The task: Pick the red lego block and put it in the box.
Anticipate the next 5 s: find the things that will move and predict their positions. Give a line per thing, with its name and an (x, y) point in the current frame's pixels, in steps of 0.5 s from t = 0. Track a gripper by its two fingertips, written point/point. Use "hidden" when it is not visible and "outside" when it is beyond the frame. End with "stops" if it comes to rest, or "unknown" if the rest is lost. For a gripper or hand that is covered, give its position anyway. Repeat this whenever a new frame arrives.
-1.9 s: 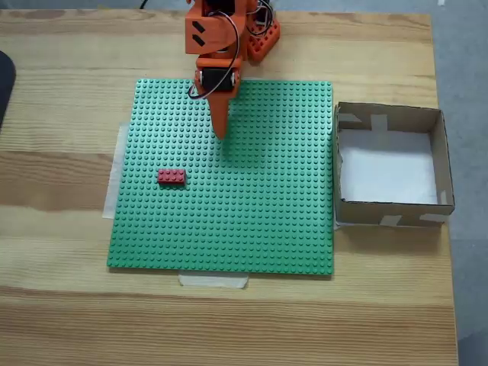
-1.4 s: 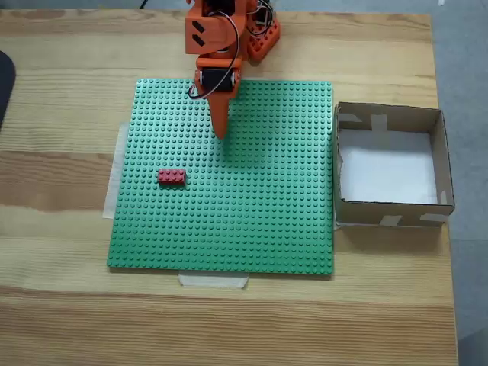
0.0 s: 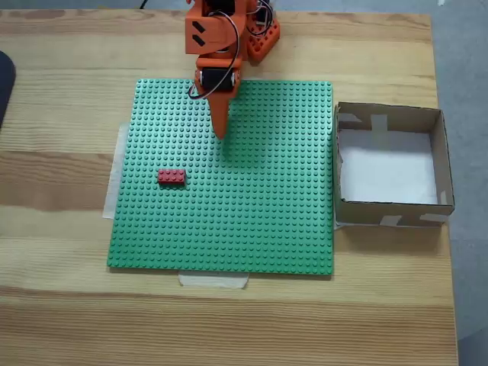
orange robot gripper: (220, 138)/(220, 135) (208, 140)/(208, 137) (196, 143)/(196, 139) (184, 145)/(185, 141) (179, 165)/(180, 153) (174, 184)/(175, 165) (173, 195)/(173, 169) (170, 201)/(170, 169) (169, 201)/(169, 170) (169, 196)/(169, 170) (168, 190)/(169, 171)

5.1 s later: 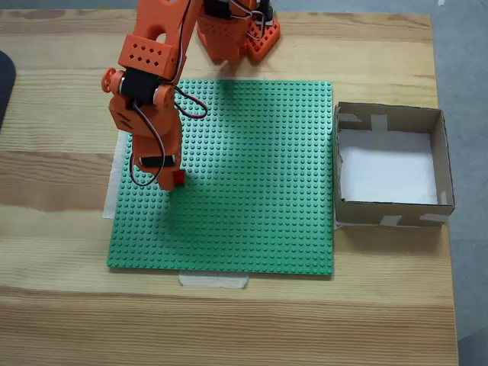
red lego block: (172, 177) (172, 177) (172, 177) (172, 177) (173, 176) (175, 175) (185, 174) (221, 171) (282, 159) (347, 140) (381, 138)
orange robot gripper: (168, 189)/(169, 171) (165, 188)/(168, 171) (163, 189)/(166, 171) (165, 188)/(167, 170) (167, 187)/(169, 170) (170, 185)/(171, 169) (182, 184)/(182, 167) (221, 181)/(219, 164) (285, 168)/(280, 153) (354, 147)/(344, 133) (389, 144)/(378, 131)

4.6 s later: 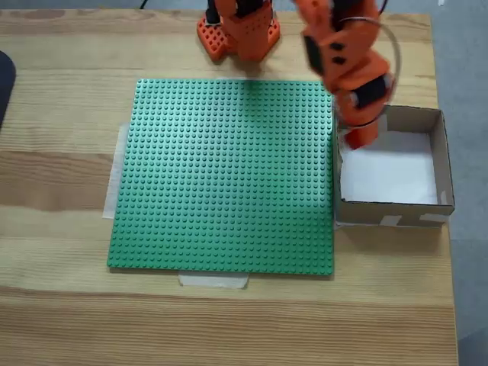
red lego block: (360, 136) (386, 138) (386, 141) (380, 188) stops
orange robot gripper: (368, 143)/(357, 130) (394, 144)/(383, 132) (396, 148)/(383, 135) (396, 153)/(383, 135) (355, 135)/(344, 121) (307, 122)/(300, 112) (244, 127)/(243, 116) (225, 129)/(225, 118) (222, 134)/(223, 123) (224, 138)/(224, 128) (226, 143)/(226, 137)

